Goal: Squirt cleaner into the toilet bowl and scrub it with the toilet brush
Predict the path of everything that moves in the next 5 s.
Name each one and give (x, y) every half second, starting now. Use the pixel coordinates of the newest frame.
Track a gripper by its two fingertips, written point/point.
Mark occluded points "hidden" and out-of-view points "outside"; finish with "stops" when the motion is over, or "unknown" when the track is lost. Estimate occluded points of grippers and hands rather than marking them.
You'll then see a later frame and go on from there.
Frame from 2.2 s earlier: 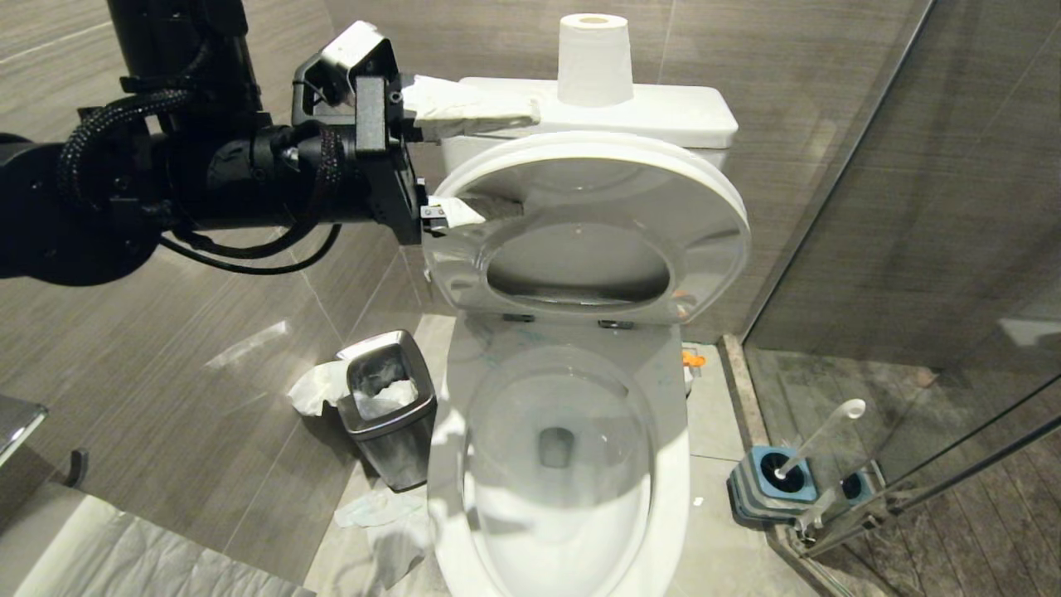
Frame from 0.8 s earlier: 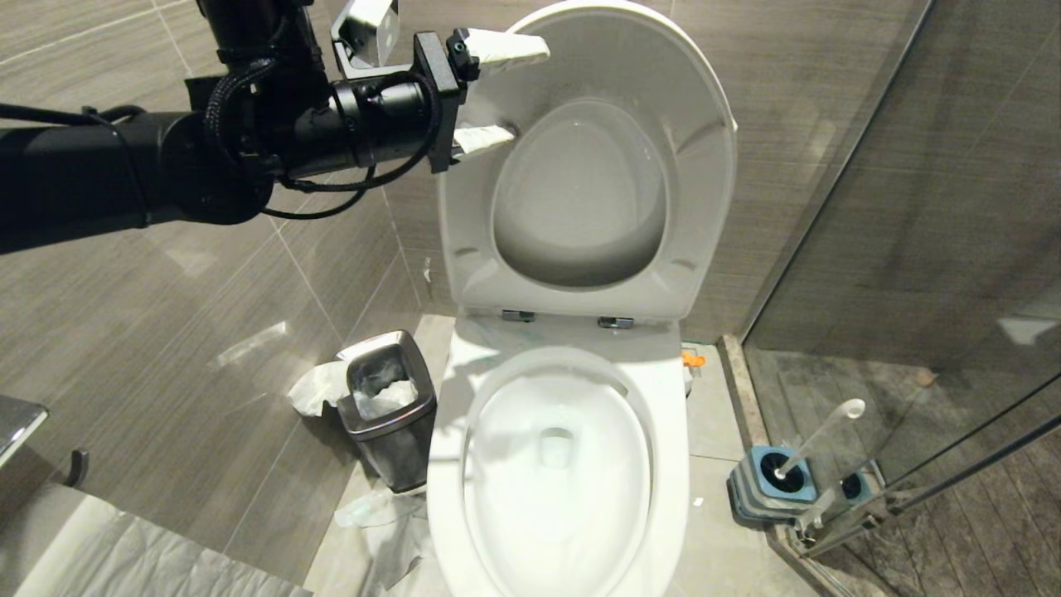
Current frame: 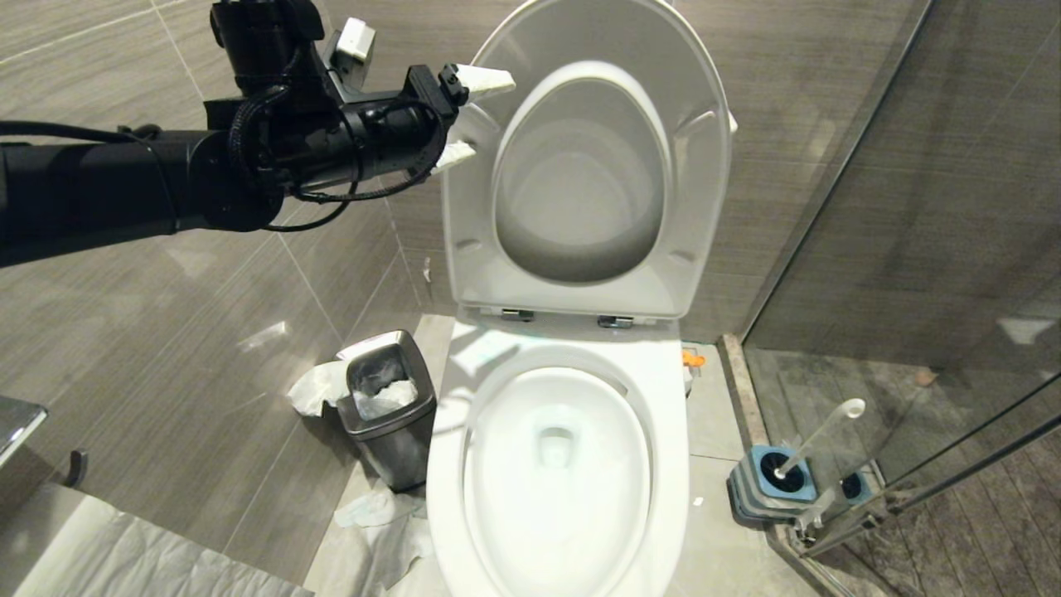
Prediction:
robot's left gripper: (470, 144)/(510, 78) (474, 141)/(515, 74) (480, 153)/(525, 96) (465, 139)/(513, 88) (471, 147)/(517, 100) (476, 160)/(522, 118) (482, 170)/(526, 133) (479, 166)/(524, 127) (461, 124)/(509, 71) (406, 56)/outside outside

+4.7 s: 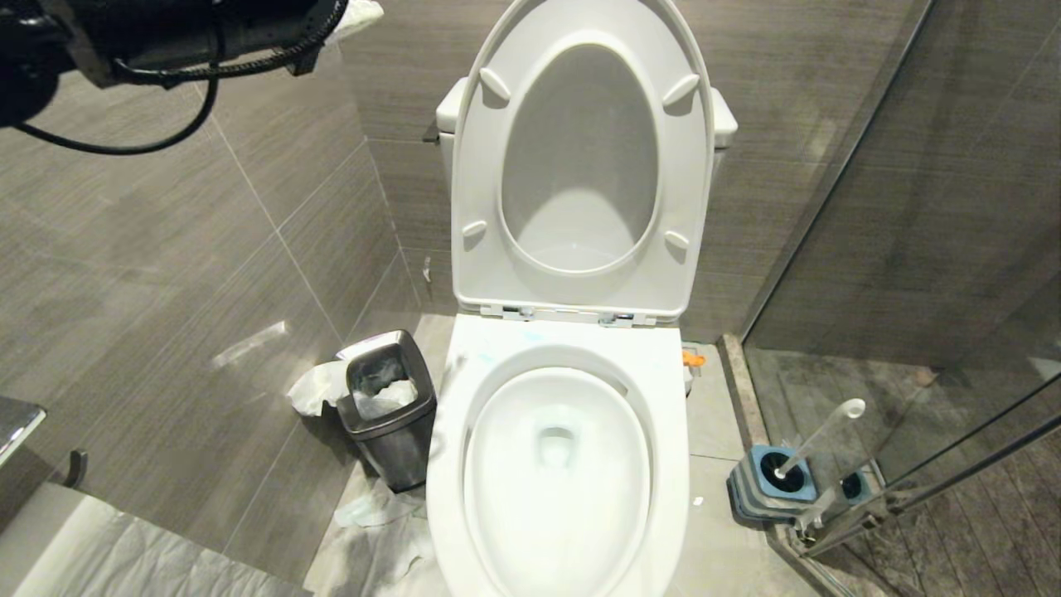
robot's left gripper: (379, 6)/outside outside outside outside outside outside outside outside outside outside outside

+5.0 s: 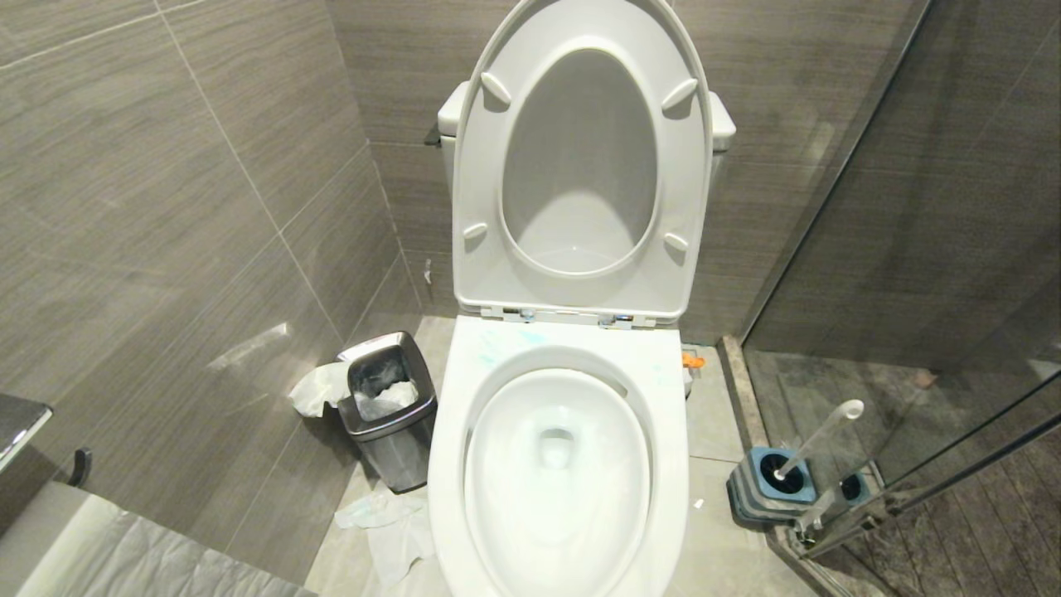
white toilet seat with lid: (582, 151) (582, 151) (582, 151) (582, 151) (585, 136) (594, 94) (607, 43) (622, 16) (639, 0) (659, 0) (683, 0)
cleaner spray bottle with orange nozzle: (681, 381) (681, 381) (681, 381) (681, 381) (684, 373) (693, 349) (706, 323) (726, 297) (750, 270) hidden hidden

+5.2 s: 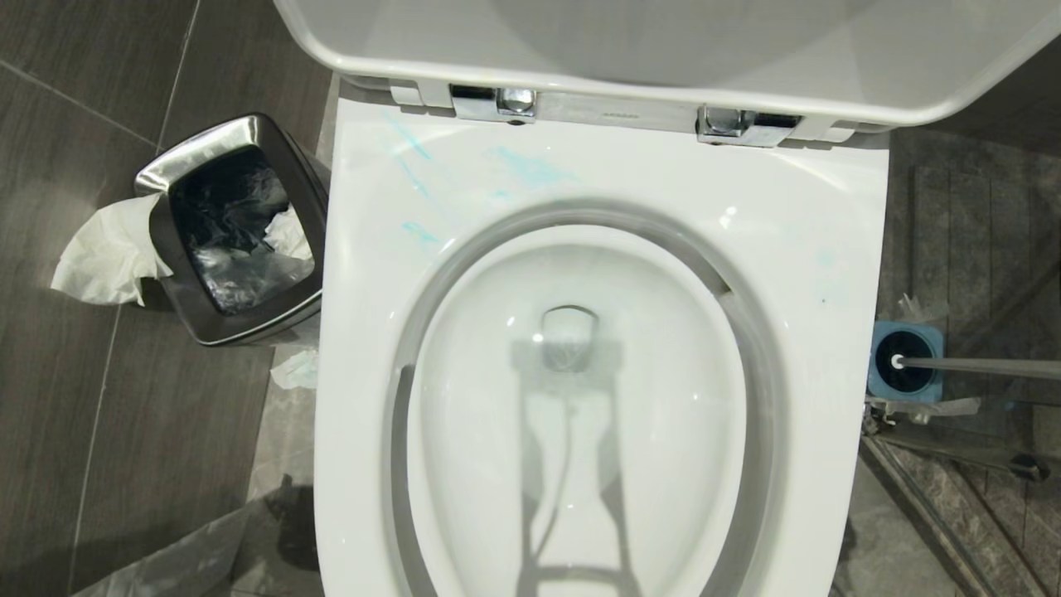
robot's right gripper: outside outside outside (999, 474)/(1001, 475) (899, 412)/(901, 412) (875, 381)/(877, 381) (867, 382)/(868, 382) (826, 377)/(856, 377) (798, 346)/(854, 344) (756, 309)/(815, 304) (736, 284)/(796, 275)

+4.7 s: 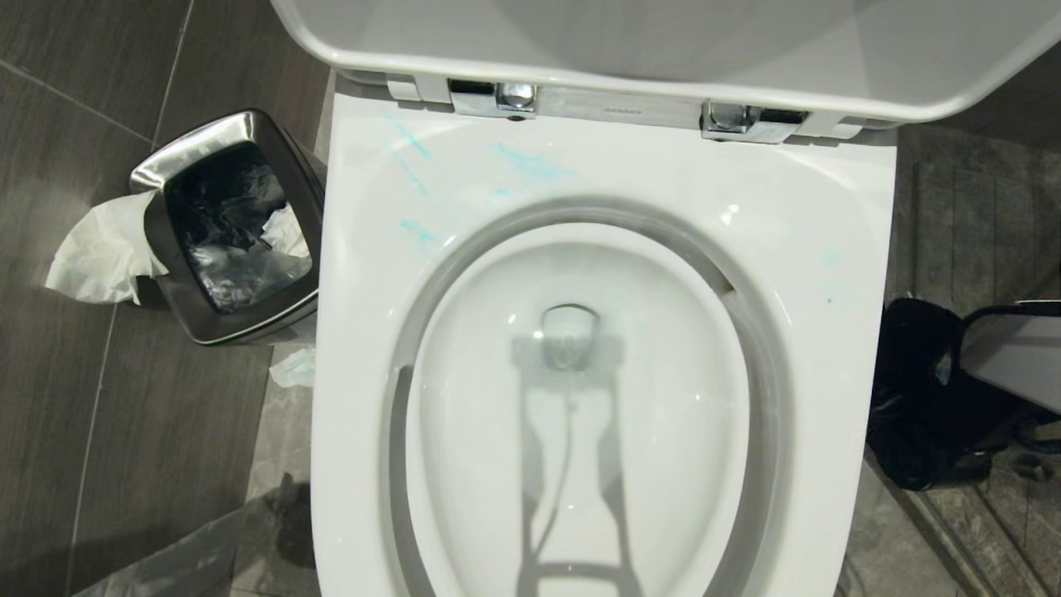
robot's right gripper: (744, 296)/(804, 290) (733, 276)/(793, 265) (732, 251)/(795, 239) (730, 235)/(794, 222) (722, 227)/(785, 212) (722, 212)/(786, 197) (713, 207)/(776, 192) (709, 206)/(771, 191) (722, 201)/(760, 191) (728, 198)/(760, 190) (739, 187)/(773, 179)

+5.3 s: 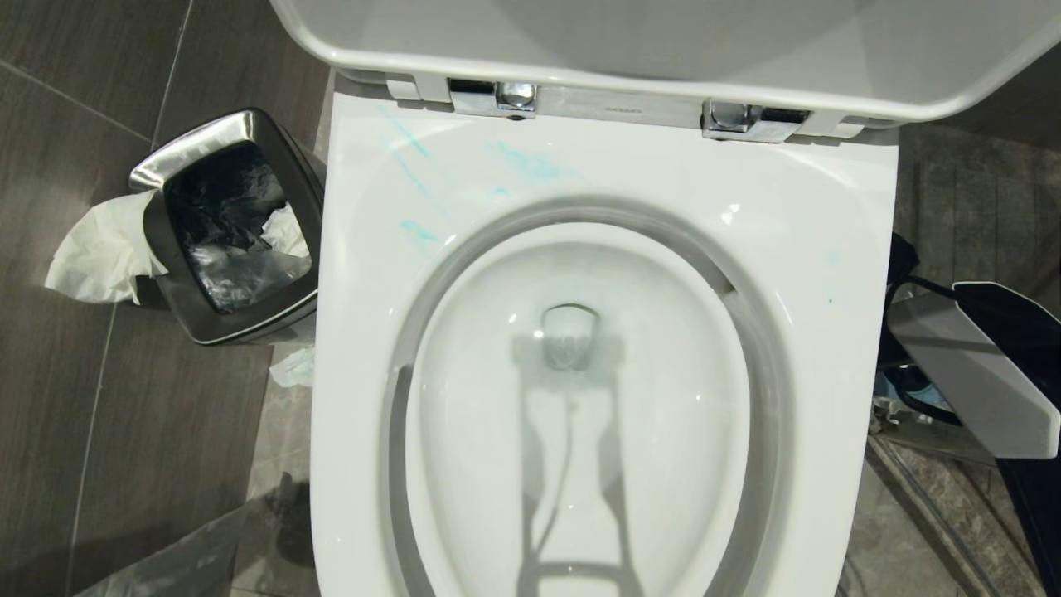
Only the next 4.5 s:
cleaner spray bottle with orange nozzle: hidden (842, 179) hidden hidden (933, 129) (943, 126) (951, 120) (958, 122) (966, 125) (1015, 144)
robot's right gripper: (744, 176)/(778, 169) (763, 163)/(799, 155) (793, 147)/(832, 140) (815, 134)/(857, 127) (853, 110)/(899, 106) (855, 124)/(902, 119) (876, 115)/(925, 110) (905, 109)/(958, 104) (969, 100)/(1029, 97) outside

